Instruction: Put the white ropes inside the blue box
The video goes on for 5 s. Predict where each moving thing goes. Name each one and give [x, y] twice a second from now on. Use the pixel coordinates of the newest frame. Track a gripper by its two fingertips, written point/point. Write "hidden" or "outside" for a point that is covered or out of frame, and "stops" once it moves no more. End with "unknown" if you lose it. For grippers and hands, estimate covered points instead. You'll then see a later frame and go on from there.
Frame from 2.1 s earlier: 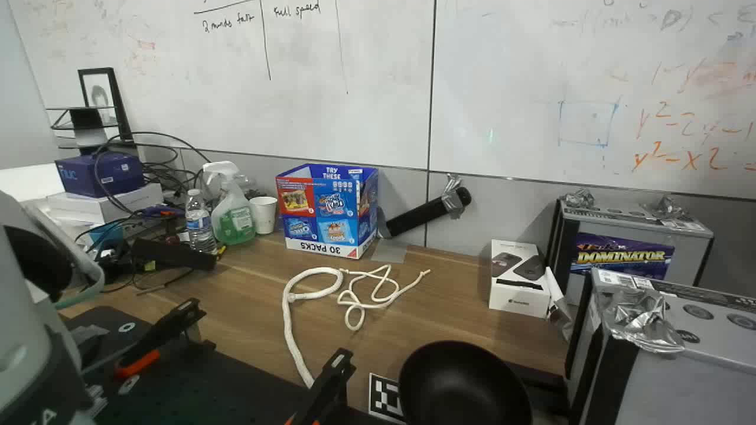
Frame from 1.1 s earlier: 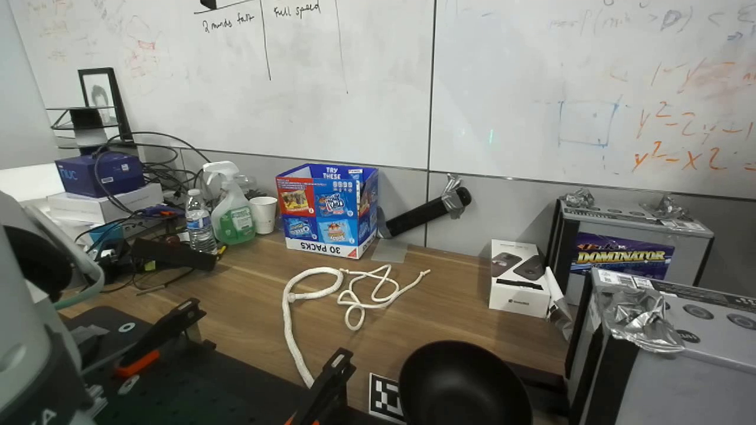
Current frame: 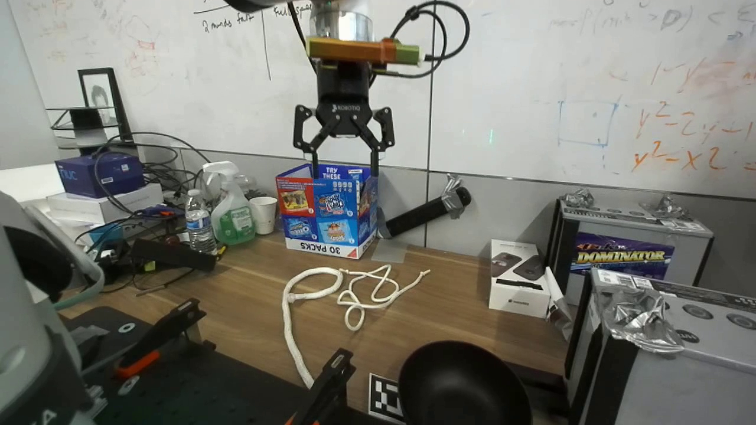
gripper: [374, 175]/[320, 179] [384, 224]/[337, 229] [372, 248]/[330, 253] [372, 281]/[332, 286] [369, 294]/[331, 302] [364, 295]/[330, 305] [366, 297]/[333, 307] [368, 298]/[335, 308] [371, 300]/[339, 310] stops

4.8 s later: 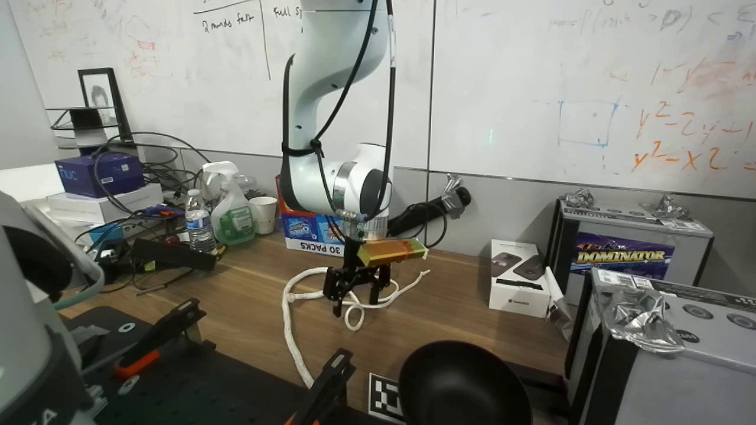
thin white rope: [373, 293] [373, 294] [373, 295] [373, 294] [363, 276] [334, 230] [310, 187] [309, 178] [317, 202] [322, 216] [326, 223]
gripper: [371, 306]/[338, 315] [371, 306]/[339, 315] [363, 311]/[350, 315] [356, 312]/[353, 313] [338, 272]/[335, 273] [312, 189]/[309, 189] [306, 127]/[303, 126] [310, 108]/[307, 108] [334, 153]/[332, 153] [351, 204]/[349, 204] [353, 242]/[350, 242]

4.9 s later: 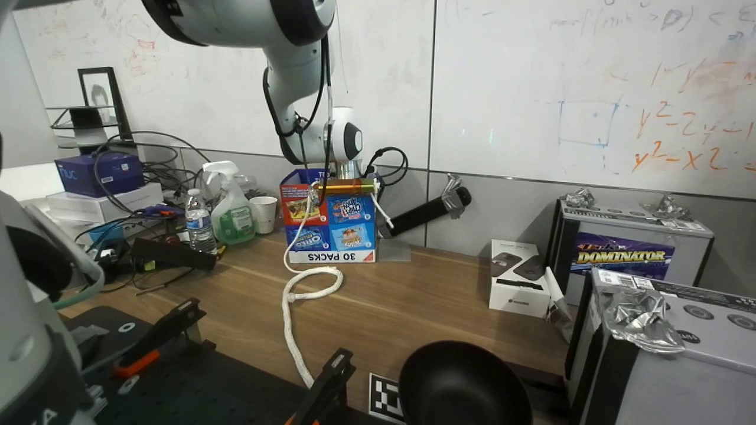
thin white rope: [326, 223] [324, 220] [325, 211] [327, 206] [326, 219] [327, 227] stops
blue snack box: [330, 217] [329, 217] [335, 211] [343, 208] [352, 218] [360, 224] stops
gripper: [353, 241]/[350, 241] [352, 236]/[350, 236] [356, 227]/[343, 227] [356, 196]/[327, 198] [343, 201]/[308, 198] [330, 193]/[294, 181] [340, 148]/[303, 136] [360, 107]/[320, 99] [381, 121]/[341, 115] [370, 166]/[326, 159] [344, 233]/[291, 225]

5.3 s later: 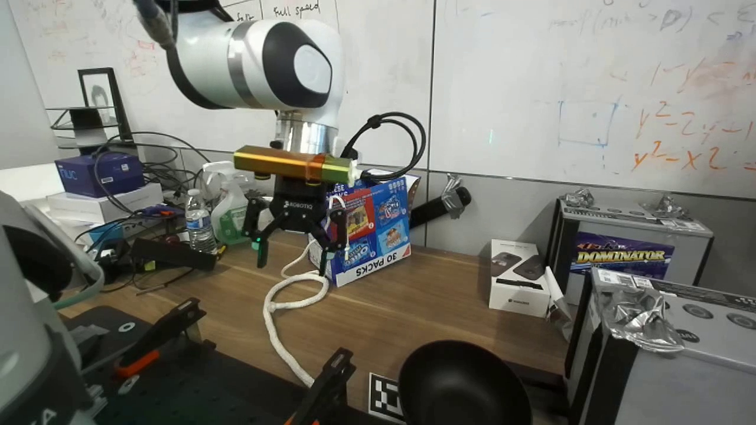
gripper: [322, 273]/[266, 267] [287, 281]/[235, 277] [279, 291]/[233, 288] [287, 302]/[245, 299] [294, 314]/[252, 310] [293, 319]/[252, 315] [293, 318]/[252, 316] [292, 316]/[251, 317] stops

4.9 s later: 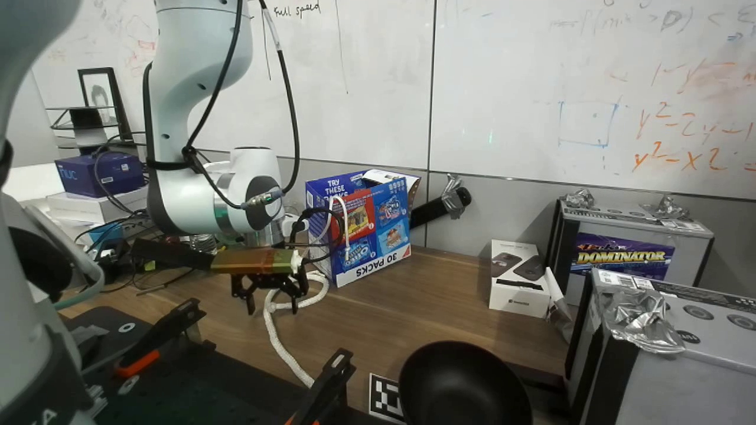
thin white rope: [327, 228] [327, 228] [327, 228] [326, 228] [324, 229] [333, 213] [340, 193] [346, 188] [360, 196] [370, 209] [367, 210]
thick white rope: [292, 316] [292, 316] [292, 316] [299, 304] [310, 283] [324, 209] [333, 157] [342, 144] [369, 144] [380, 143] [364, 135]
gripper: [293, 311]/[253, 313] [293, 314]/[254, 316] [283, 315]/[266, 315] [279, 313]/[274, 313] [300, 255]/[296, 255] [319, 163]/[315, 163] [317, 99]/[313, 100] [338, 100]/[334, 101] [368, 103]/[364, 104] [377, 102]/[373, 103] [360, 91]/[357, 92]

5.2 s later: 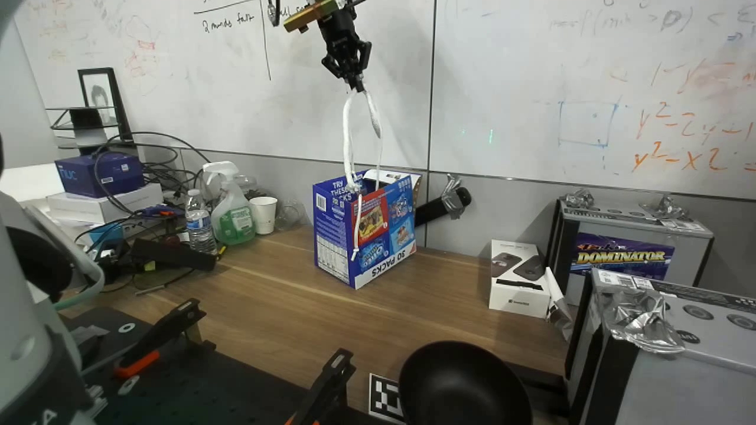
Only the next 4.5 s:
thin white rope: [366, 210] [365, 214] [366, 216] [366, 219] [365, 224] stops
thick white rope: [358, 132] [360, 142] [364, 147] [365, 148] hidden hidden hidden hidden hidden hidden
gripper: [361, 91]/[358, 92] [365, 104]/[362, 105] [369, 108]/[366, 109] [372, 108]/[363, 110] [378, 104]/[354, 109] [381, 96]/[347, 106] [394, 98]/[350, 103] [395, 142]/[348, 140] [396, 188]/[352, 187] [384, 214]/[342, 213]

